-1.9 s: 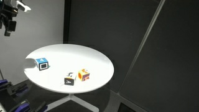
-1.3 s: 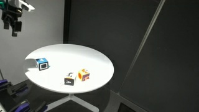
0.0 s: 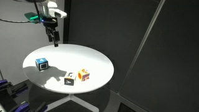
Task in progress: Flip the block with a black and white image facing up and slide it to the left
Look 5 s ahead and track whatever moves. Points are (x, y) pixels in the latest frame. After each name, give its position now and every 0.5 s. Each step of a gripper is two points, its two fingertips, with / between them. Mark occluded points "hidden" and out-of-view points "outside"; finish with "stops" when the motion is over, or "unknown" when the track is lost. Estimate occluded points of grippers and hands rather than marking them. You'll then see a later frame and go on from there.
gripper: (56, 47)/(51, 42) (64, 53)/(57, 49) (68, 58)/(59, 54) (68, 58)/(59, 54) (69, 61)/(61, 57) (72, 64)/(63, 61) (73, 68)/(65, 64) (75, 71)/(67, 67) (79, 75)/(70, 70) (79, 77)/(71, 72) (79, 78)/(70, 73)

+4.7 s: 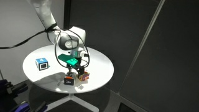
black and white letter A block: (70, 79) (70, 79) (70, 79) (70, 79) (70, 79) (70, 79) (70, 79) (69, 78) (68, 77) (66, 76) (64, 76)
gripper: (79, 78)/(70, 73) (78, 78)/(70, 73) (78, 78)/(69, 73) (77, 79)/(69, 74) (77, 79)/(69, 75) (77, 79)/(69, 75) (78, 78)/(69, 75) (77, 77)/(67, 74) (73, 77)/(64, 74) (67, 74)/(57, 73) (60, 69)/(50, 67)

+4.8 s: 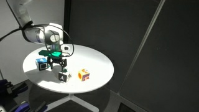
black and white letter A block: (64, 76) (64, 76) (64, 76) (64, 76) (64, 76) (64, 76) (64, 76) (64, 76) (64, 74) (63, 73) (62, 71)
gripper: (63, 71)/(53, 69) (57, 67)/(48, 64) (53, 62)/(46, 59) (51, 59)/(44, 55) (56, 61)/(50, 57) (64, 68)/(58, 64) (68, 73)/(62, 68) (71, 75)/(64, 71) (69, 75)/(66, 73) (68, 73)/(67, 73) (64, 70)/(63, 70)

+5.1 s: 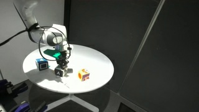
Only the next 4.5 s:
black and white letter A block: (61, 71) (57, 67) (56, 63) stops
gripper: (63, 69)/(63, 69) (59, 65)/(59, 65) (58, 61)/(57, 61) (58, 60)/(55, 59) (59, 60)/(53, 58) (59, 61)/(52, 59) (58, 60)/(51, 57) (58, 55)/(50, 52) (54, 51)/(46, 48) (51, 50)/(43, 46)

